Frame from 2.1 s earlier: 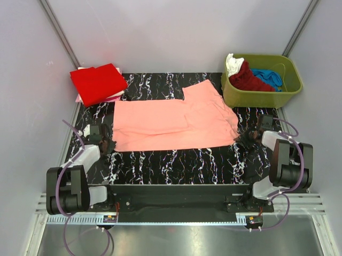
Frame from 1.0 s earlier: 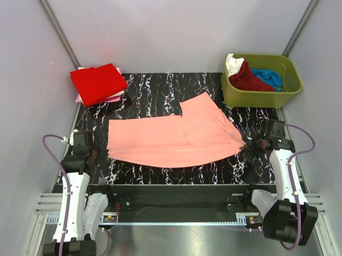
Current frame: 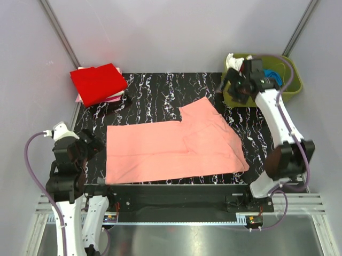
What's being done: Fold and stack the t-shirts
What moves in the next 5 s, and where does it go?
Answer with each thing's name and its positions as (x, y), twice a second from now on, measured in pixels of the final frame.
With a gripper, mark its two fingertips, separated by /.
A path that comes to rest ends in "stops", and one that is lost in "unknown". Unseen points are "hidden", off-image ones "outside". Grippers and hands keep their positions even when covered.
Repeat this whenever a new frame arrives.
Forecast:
robot's left gripper: (81, 149)/(99, 137) (83, 144)/(101, 133) (83, 144)/(101, 134) (83, 145)/(101, 133) (83, 145)/(101, 134) (94, 132)/(112, 123) (102, 129)/(113, 125) (104, 128)/(112, 125) (108, 127)/(109, 127) (106, 123)/(106, 123) (104, 126)/(105, 126)
robot's right gripper: (217, 92)/(231, 100) (198, 89)/(210, 92) (200, 98)/(211, 99) (204, 97)/(204, 97) (206, 101)/(206, 101) (211, 95)/(211, 95) (210, 107)/(210, 107) (209, 103)/(209, 103) (210, 107)/(210, 107) (214, 105)/(214, 105) (224, 121)/(224, 121)

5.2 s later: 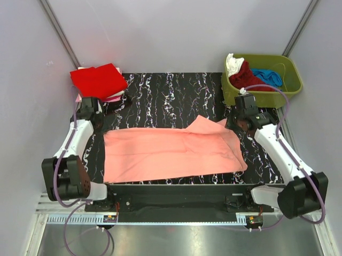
salmon pink t-shirt: (174, 151) (175, 156) (175, 157) (175, 158) (175, 158) (173, 155) (173, 145) (175, 140) (173, 137) stops
robot's left gripper: (104, 132)/(104, 132) (108, 141)/(108, 141) (107, 139)/(107, 139) (98, 140)/(107, 138) (104, 140)/(114, 137) (120, 153)/(128, 150) (140, 148)/(147, 147) (161, 175)/(167, 173) (174, 179)/(180, 177) (150, 172)/(167, 168) (138, 179)/(153, 173)
robot's right gripper: (227, 126)/(227, 126) (231, 138)/(231, 138) (235, 150)/(235, 150) (232, 150)/(244, 164) (218, 143)/(230, 152) (211, 138)/(222, 146) (198, 115)/(207, 120) (173, 95)/(180, 101) (169, 81)/(175, 88) (169, 63)/(177, 71) (192, 110)/(204, 114)

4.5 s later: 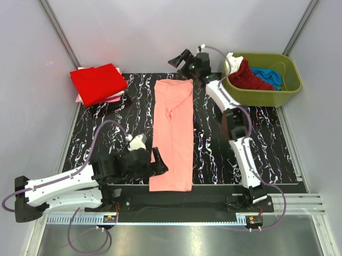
salmon pink t-shirt: (173, 137) (173, 137) (173, 137) (173, 137) (173, 137) (173, 137) (175, 133) (175, 122) (175, 115) stops
robot's left gripper: (150, 172)/(167, 168) (138, 179)/(153, 173) (134, 182)/(149, 178) (136, 186)/(149, 181) (143, 188)/(153, 185) (150, 187)/(151, 187) (154, 177)/(154, 177) (151, 150)/(151, 150) (153, 122)/(154, 122) (156, 115)/(156, 115) (156, 113)/(157, 113)
robot's right gripper: (169, 63)/(177, 71) (192, 110)/(204, 115) (196, 180)/(208, 183) (188, 184)/(194, 186) (189, 183)/(189, 183) (189, 183)/(189, 183) (194, 180)/(194, 180) (199, 146)/(199, 146) (196, 120)/(196, 120) (194, 115)/(194, 115) (192, 112)/(193, 113)

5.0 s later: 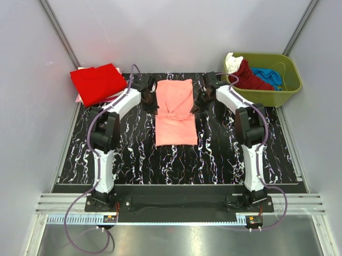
salmon pink t-shirt: (175, 113) (175, 113) (175, 113) (175, 113) (175, 113) (175, 113) (175, 113) (175, 118) (179, 136) (182, 133) (183, 131)
robot's left gripper: (156, 113)/(157, 113) (145, 99)/(158, 95) (152, 140)/(165, 137) (159, 147)/(170, 143) (158, 149)/(170, 146) (157, 147)/(167, 144) (160, 145)/(160, 145) (160, 150)/(160, 150) (164, 168)/(164, 168) (159, 142)/(159, 142) (159, 127)/(159, 126)
robot's right gripper: (192, 112)/(193, 113) (192, 97)/(201, 102) (191, 137)/(192, 137) (196, 141)/(198, 142) (196, 144)/(201, 145) (197, 143)/(199, 144) (198, 142)/(198, 142) (200, 145)/(200, 145) (210, 156)/(210, 156) (210, 132)/(210, 132) (206, 115)/(206, 115)

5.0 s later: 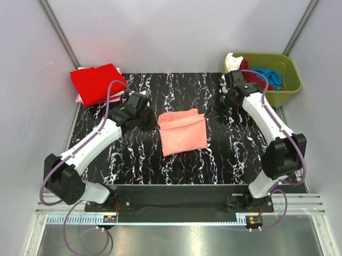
salmon pink t-shirt: (183, 132) (182, 125) (184, 117) (185, 116) (190, 114) (195, 113) (193, 121) (190, 129) (188, 147) (188, 150) (188, 150)
robot's left gripper: (159, 127)/(159, 127) (157, 117)/(157, 117) (164, 103)/(164, 103) (149, 114)/(159, 108) (153, 123)/(160, 118) (168, 129)/(175, 122) (178, 127)/(179, 127) (176, 132)/(176, 132) (161, 170)/(171, 166) (158, 150)/(170, 147) (171, 142)/(179, 140)
robot's right gripper: (206, 116)/(206, 116) (200, 105)/(200, 105) (201, 103)/(201, 103) (202, 104)/(202, 104) (208, 93)/(208, 93) (208, 95)/(208, 95) (206, 95)/(206, 95) (207, 110)/(207, 110) (210, 148)/(210, 148) (207, 149)/(207, 149) (205, 150)/(205, 150)

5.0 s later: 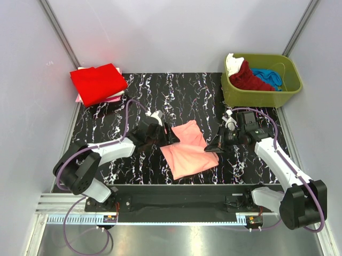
salmon pink t-shirt: (188, 150) (188, 150) (185, 148) (182, 147) (183, 148) (183, 149) (182, 146) (184, 144) (187, 145) stops
robot's left gripper: (171, 142)/(179, 140) (173, 144)/(174, 144) (170, 141)/(170, 141) (156, 148)/(156, 148) (159, 142)/(159, 142) (160, 127)/(160, 127) (161, 123)/(161, 123) (165, 118)/(166, 118) (171, 120)/(173, 119) (154, 119)/(161, 117) (155, 144)/(155, 144)
robot's right gripper: (205, 150)/(205, 150) (205, 150)/(205, 150) (209, 147)/(209, 147) (212, 153)/(212, 153) (210, 144)/(210, 144) (207, 131)/(207, 131) (204, 126)/(204, 126) (205, 125)/(205, 125) (211, 134)/(211, 134) (212, 133)/(223, 139) (193, 121)/(193, 121)

